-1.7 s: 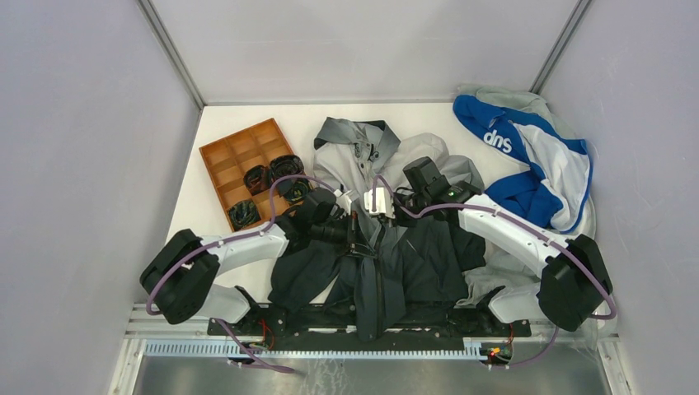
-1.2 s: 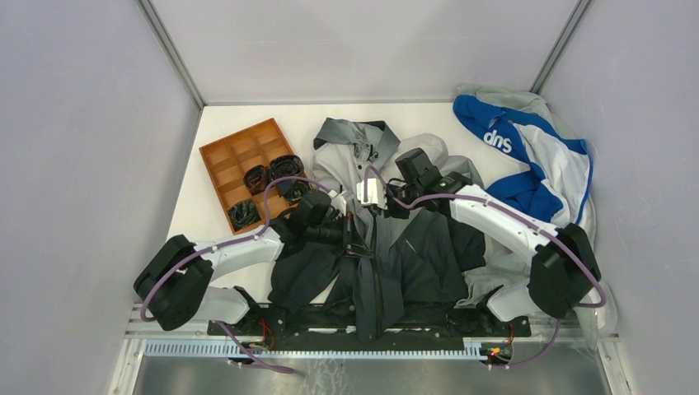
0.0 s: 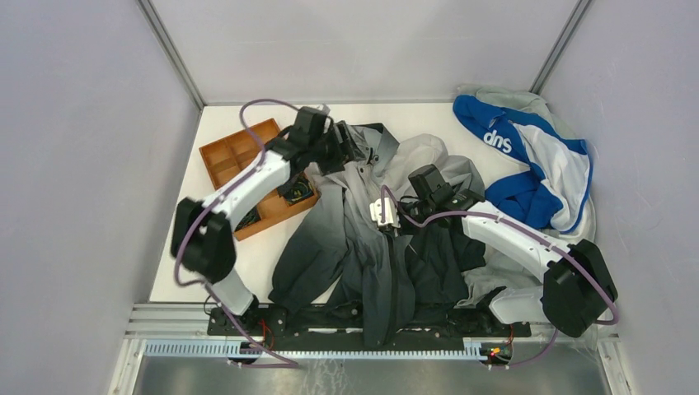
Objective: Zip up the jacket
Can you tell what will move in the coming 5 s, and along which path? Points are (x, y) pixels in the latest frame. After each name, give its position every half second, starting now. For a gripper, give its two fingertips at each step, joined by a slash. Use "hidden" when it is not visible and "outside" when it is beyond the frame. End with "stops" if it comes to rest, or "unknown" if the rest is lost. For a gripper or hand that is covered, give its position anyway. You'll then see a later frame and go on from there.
robot's left gripper: (345, 169)/(365, 159) (345, 181)/(350, 180) (350, 132)/(350, 132) (326, 150)/(342, 145) (320, 191)/(338, 183) (354, 217)/(372, 211) (367, 219)/(367, 219) (360, 243)/(360, 243) stops
robot's right gripper: (384, 229)/(384, 229) (382, 228)/(382, 228) (386, 191)/(386, 191) (375, 206)/(375, 206) (367, 198)/(367, 198) (365, 194)/(365, 194) (367, 197)/(367, 188) (378, 193)/(384, 184) (369, 201)/(377, 200) (371, 208)/(371, 208) (391, 207)/(391, 207)

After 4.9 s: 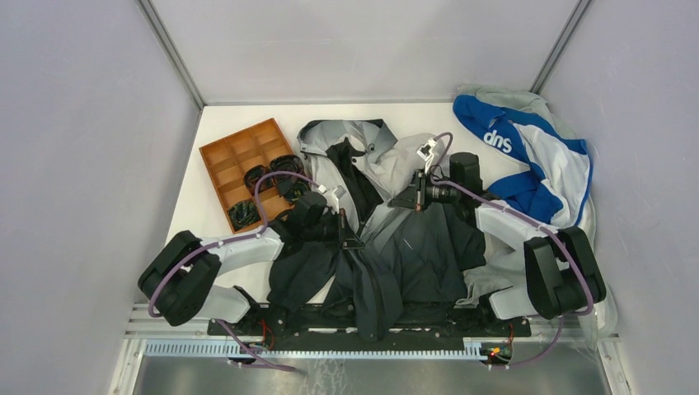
robot's right gripper: (390, 203)/(390, 203) (398, 209)/(407, 200) (389, 244)/(379, 211) (371, 230)/(369, 216) (371, 234)/(370, 222) (368, 225)/(368, 225) (370, 219)/(370, 219) (363, 223)/(363, 223) (361, 210)/(361, 210) (362, 198)/(362, 198) (352, 163)/(352, 163)

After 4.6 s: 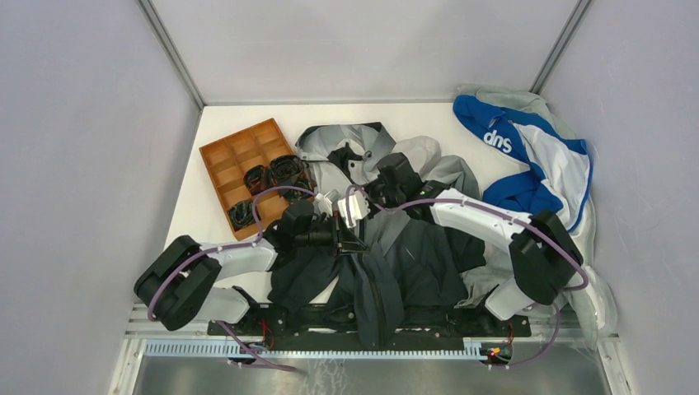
robot's left gripper: (369, 250)/(369, 250) (366, 251)/(366, 251) (365, 250)/(365, 250) (363, 256)/(363, 256) (347, 236)/(361, 231) (309, 174)/(336, 170) (313, 166)/(337, 156) (330, 166)/(347, 158) (347, 178)/(348, 177) (366, 177)/(366, 177) (379, 208)/(379, 208)
robot's right gripper: (360, 190)/(360, 190) (350, 157)/(350, 157) (343, 121)/(343, 121) (346, 105)/(346, 94) (360, 152)/(366, 130) (381, 150)/(389, 121) (390, 157)/(401, 131) (390, 160)/(402, 136) (390, 161)/(402, 137) (389, 159)/(395, 127) (385, 169)/(383, 149)

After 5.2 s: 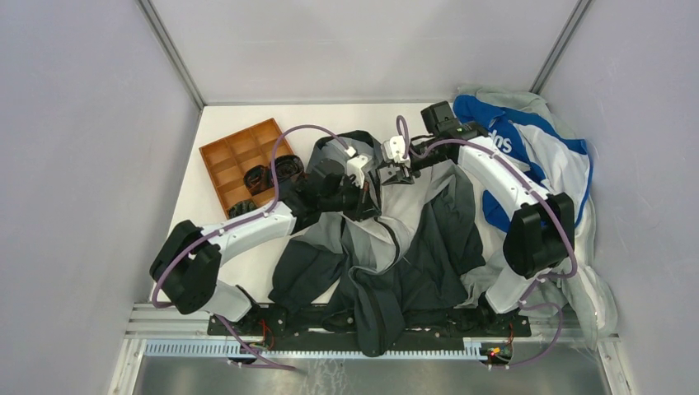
robot's left gripper: (381, 213)/(381, 213) (382, 217)/(382, 217) (381, 219)/(381, 219) (381, 221)/(381, 221) (380, 221)/(380, 221) (380, 221)/(380, 221) (380, 221)/(380, 221) (380, 221)/(380, 221) (382, 218)/(382, 218) (382, 215)/(382, 215) (372, 188)/(372, 188)
robot's right gripper: (383, 183)/(379, 168) (384, 195)/(376, 180) (383, 197)/(377, 186) (385, 200)/(381, 192) (386, 203)/(383, 197) (382, 197)/(381, 191) (382, 195)/(381, 191) (380, 197)/(380, 197) (383, 179)/(383, 179) (380, 166)/(380, 166) (380, 143)/(380, 143)

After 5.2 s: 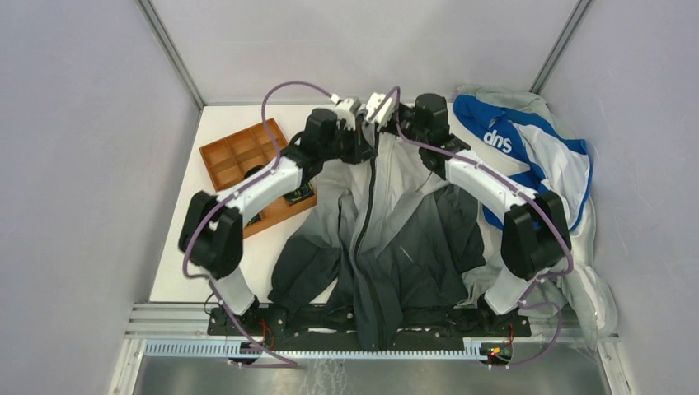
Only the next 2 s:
robot's left gripper: (375, 153)/(375, 153) (353, 124)/(366, 121) (304, 74)/(334, 69) (283, 120)/(312, 113) (278, 127)/(306, 120)
robot's right gripper: (382, 108)/(383, 106) (394, 99)/(417, 72) (447, 100)/(485, 81) (474, 98)/(517, 89) (476, 104)/(518, 95)

